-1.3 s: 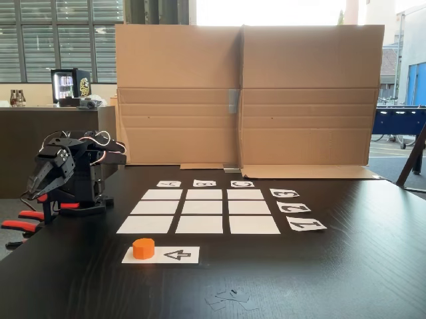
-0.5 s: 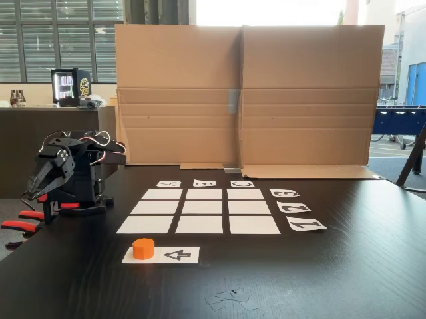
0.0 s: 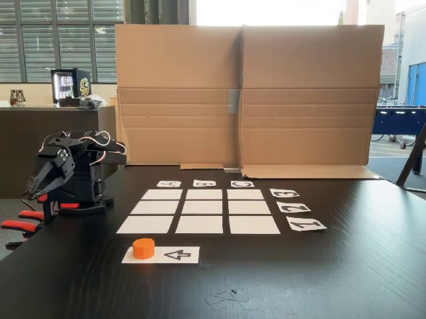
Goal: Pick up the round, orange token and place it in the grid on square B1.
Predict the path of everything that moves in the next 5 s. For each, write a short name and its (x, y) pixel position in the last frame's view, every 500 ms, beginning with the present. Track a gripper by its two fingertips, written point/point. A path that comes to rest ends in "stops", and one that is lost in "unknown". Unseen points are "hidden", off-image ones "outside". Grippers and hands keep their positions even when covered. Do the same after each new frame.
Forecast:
black robot gripper: (29, 199)/(30, 197) (38, 192)/(39, 191) (48, 186)/(49, 184) (60, 179)/(60, 177) (73, 196)/(75, 196) (88, 212)/(103, 210) (111, 218)/(142, 215) (127, 235)/(154, 231) (135, 241)/(156, 239) (141, 246)/(156, 247) (142, 248)/(153, 252)

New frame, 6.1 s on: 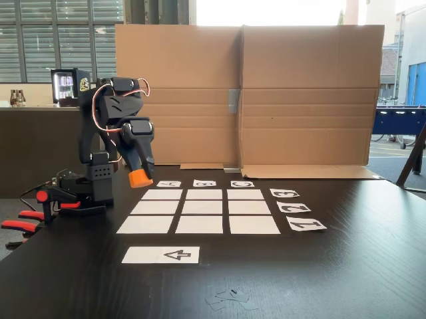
round orange token: (140, 178) (174, 153) (188, 173) (192, 201) (191, 211) (189, 216) stops
black robot gripper: (136, 175)/(151, 178) (166, 156)/(184, 152) (180, 174)/(198, 171) (185, 200)/(203, 202) (183, 210)/(201, 213) (181, 214)/(205, 216) (168, 209)/(201, 205) (106, 176)/(123, 168) (44, 144)/(46, 132) (31, 158)/(29, 146) (29, 182)/(27, 174)

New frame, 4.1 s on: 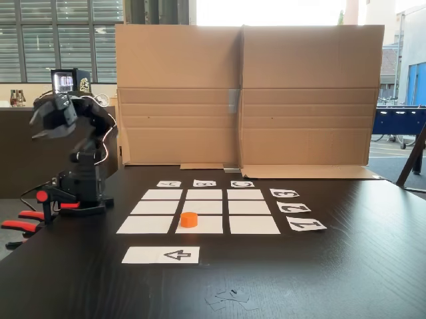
black robot gripper: (32, 138)/(31, 124) (30, 163)/(29, 152) (29, 187)/(27, 179) (28, 198)/(26, 190) (28, 199)/(27, 193) (31, 203)/(31, 201) stops

